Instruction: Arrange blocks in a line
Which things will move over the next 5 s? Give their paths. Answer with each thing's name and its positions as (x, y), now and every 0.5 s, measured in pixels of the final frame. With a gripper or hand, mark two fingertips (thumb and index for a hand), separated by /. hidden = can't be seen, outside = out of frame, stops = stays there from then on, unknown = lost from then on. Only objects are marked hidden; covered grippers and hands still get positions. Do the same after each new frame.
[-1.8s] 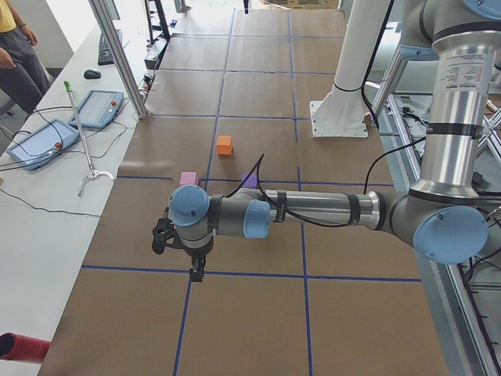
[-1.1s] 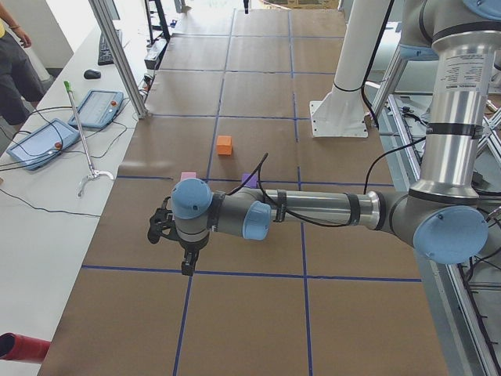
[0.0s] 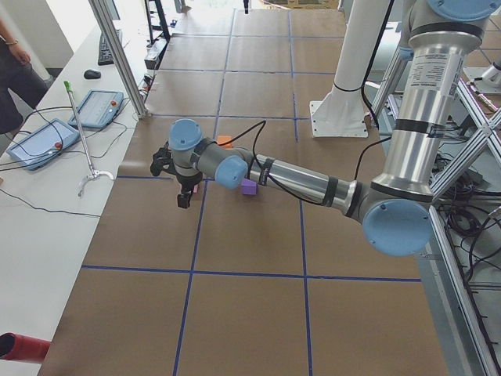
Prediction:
human hand on the left: outside (40, 60)/(41, 64) (44, 58)/(43, 64) (39, 68)/(39, 73) (31, 81)/(33, 86) (31, 85)/(33, 89) (34, 84)/(36, 88) (47, 73)/(50, 78) (61, 62)/(64, 68) (68, 56)/(71, 63) (70, 55)/(72, 62)
human hand on the right: (22, 61)/(27, 64) (46, 43)/(50, 47) (50, 40)/(54, 43) (48, 45)/(52, 50) (46, 54)/(50, 59) (47, 56)/(51, 61) (50, 57)/(54, 61) (62, 51)/(67, 53) (74, 45)/(81, 46) (80, 41)/(87, 43) (81, 39)/(88, 43)
robot's left gripper: (188, 202)/(196, 180) (199, 165)/(206, 146) (212, 146)/(217, 129) (224, 142)/(228, 127) (226, 145)/(230, 131) (224, 147)/(227, 133) (223, 150)/(226, 136) (221, 151)/(224, 137) (223, 152)/(225, 138) (224, 154)/(226, 141) (220, 146)/(222, 138)

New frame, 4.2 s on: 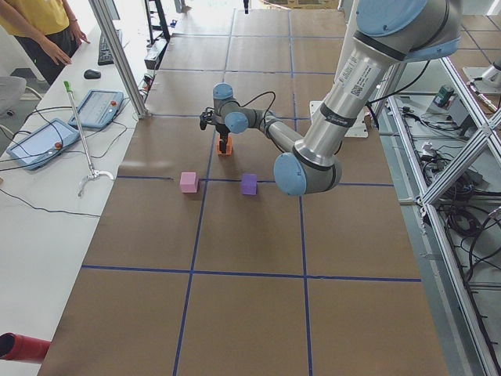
orange block: (224, 145) (222, 142) (220, 146) (218, 154) (215, 162) (215, 172) (215, 182) stops
human hand on the right: (79, 42)/(87, 42) (80, 41)/(87, 43) (82, 38)/(90, 42) stops
robot's left gripper: (224, 153)/(226, 140) (224, 153)/(226, 143) (216, 141)/(217, 132) (211, 152)/(213, 143) (216, 172)/(218, 162) (216, 185)/(218, 175) (215, 189)/(217, 179) stops

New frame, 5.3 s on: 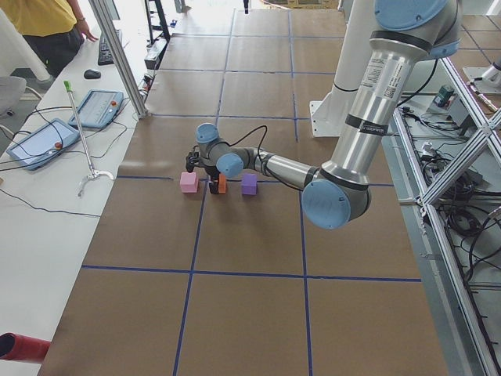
robot's left gripper: (217, 193)/(219, 178) (216, 192)/(219, 175) (212, 182)/(216, 164) (206, 174)/(208, 155) (190, 196)/(197, 175) (178, 241)/(189, 216) (190, 267)/(199, 239) (202, 277)/(206, 248) (203, 279)/(207, 250) (206, 281)/(212, 252) (211, 277)/(216, 249)

